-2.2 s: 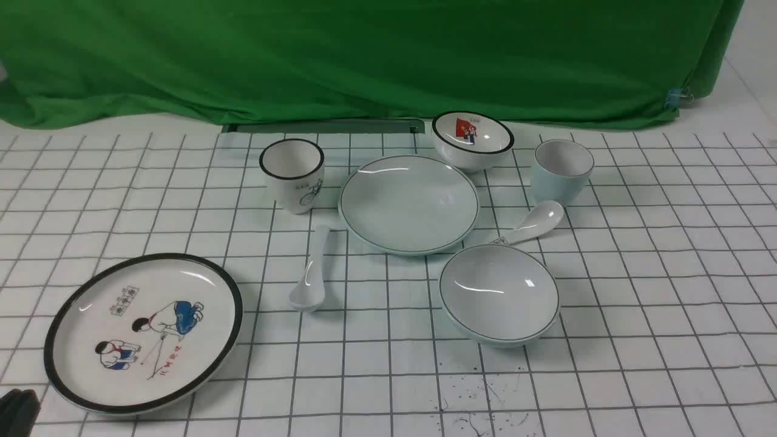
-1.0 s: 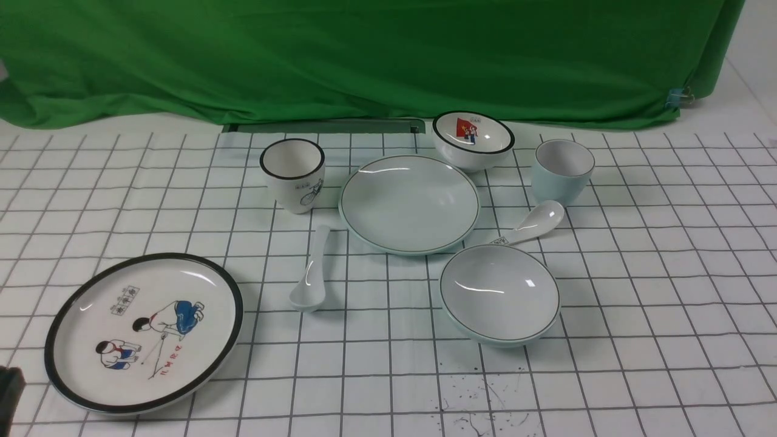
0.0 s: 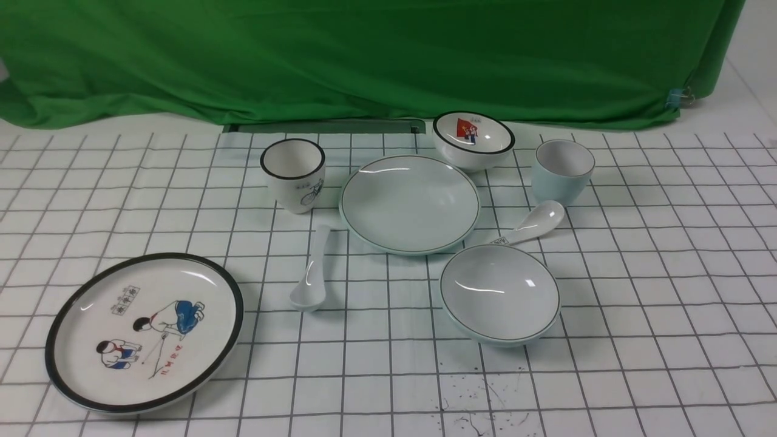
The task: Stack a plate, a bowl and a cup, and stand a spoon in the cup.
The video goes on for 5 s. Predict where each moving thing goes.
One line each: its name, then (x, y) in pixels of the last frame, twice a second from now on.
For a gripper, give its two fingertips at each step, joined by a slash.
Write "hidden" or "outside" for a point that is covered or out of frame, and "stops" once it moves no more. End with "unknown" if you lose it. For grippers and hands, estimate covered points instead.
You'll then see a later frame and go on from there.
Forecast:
pale blue bowl: (499, 295) (499, 295) (499, 295) (499, 295) (499, 295) (499, 295) (499, 295) (494, 290) (458, 241) (414, 182) (412, 193)
robot's left gripper: outside (72, 230)/(73, 230) (258, 283)/(260, 283) (311, 233)/(341, 242) (308, 223)/(342, 234) (263, 171)/(298, 176) (223, 132)/(256, 137) (92, 255)/(122, 265) (126, 237)/(155, 245) (126, 240)/(155, 248) (131, 240)/(161, 248)
robot's right gripper: outside outside (636, 369)/(637, 368) (633, 367)/(634, 366) (629, 362)/(632, 360) (622, 354)/(627, 350) (535, 274)/(564, 262) (530, 274)/(538, 271) (488, 145)/(493, 143) (453, 167)/(458, 166) (447, 171)/(459, 169)

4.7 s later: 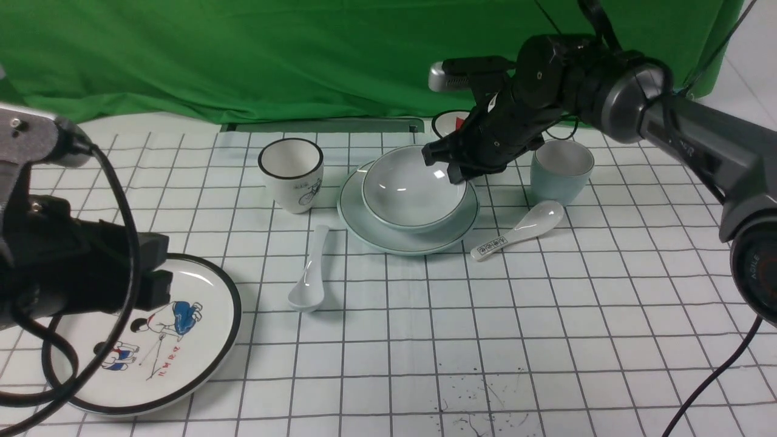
pale blue cup: (562, 171) (562, 171) (562, 171) (564, 169) (472, 169) (409, 180) stops
robot's left gripper: (130, 239)/(159, 247) (130, 240)/(161, 248) (133, 242)/(163, 250) (137, 249)/(169, 257) (141, 251)/(173, 258) (141, 255)/(173, 262) (142, 258)/(174, 265) (205, 284)/(234, 287) (310, 245)/(346, 258) (296, 250)/(335, 262) (311, 256)/(321, 258)
robot's right gripper: (452, 173)/(458, 172) (441, 166)/(465, 162) (582, 127)/(623, 122) (580, 153)/(585, 152) (494, 82)/(500, 80) (428, 154)/(433, 151) (426, 164)/(445, 155) (484, 33)/(519, 13) (690, 110)/(727, 88) (650, 318)/(680, 299) (633, 300)/(663, 282)

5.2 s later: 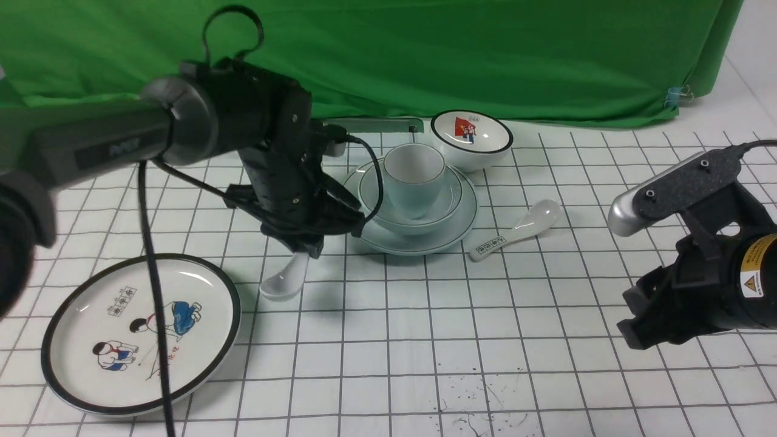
plain white spoon: (293, 263) (358, 139) (416, 117) (428, 131) (427, 139) (426, 146) stops
robot's left gripper: (306, 249)/(316, 251) (367, 61)/(379, 63) (434, 98)/(443, 101) (434, 124)/(448, 130) (365, 64)/(390, 74) outside (74, 177)/(74, 177) (71, 187)/(71, 187) stops
robot's right gripper: (632, 298)/(662, 280) (620, 282)/(650, 264) (609, 290)/(638, 271) (609, 289)/(637, 271) (705, 314)/(716, 306) outside (741, 386)/(746, 382) (730, 425)/(738, 421) outside outside outside

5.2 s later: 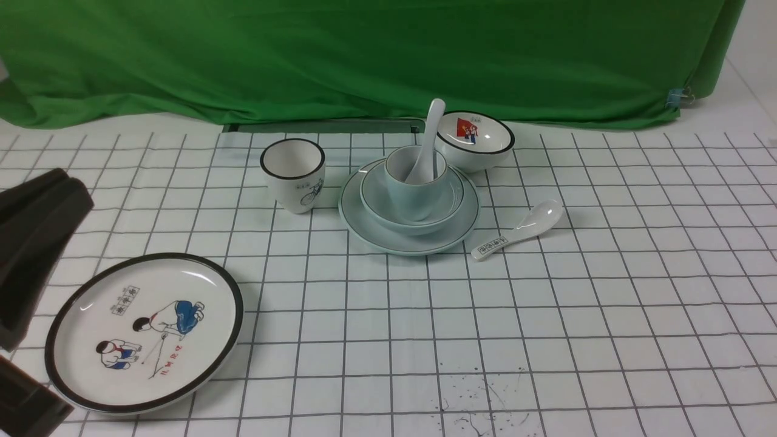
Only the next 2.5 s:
robot's left gripper: (72, 189)/(73, 189) (66, 199)/(67, 199) outside (37, 405)/(38, 406) (25, 399)/(26, 399) (24, 397)/(25, 397)

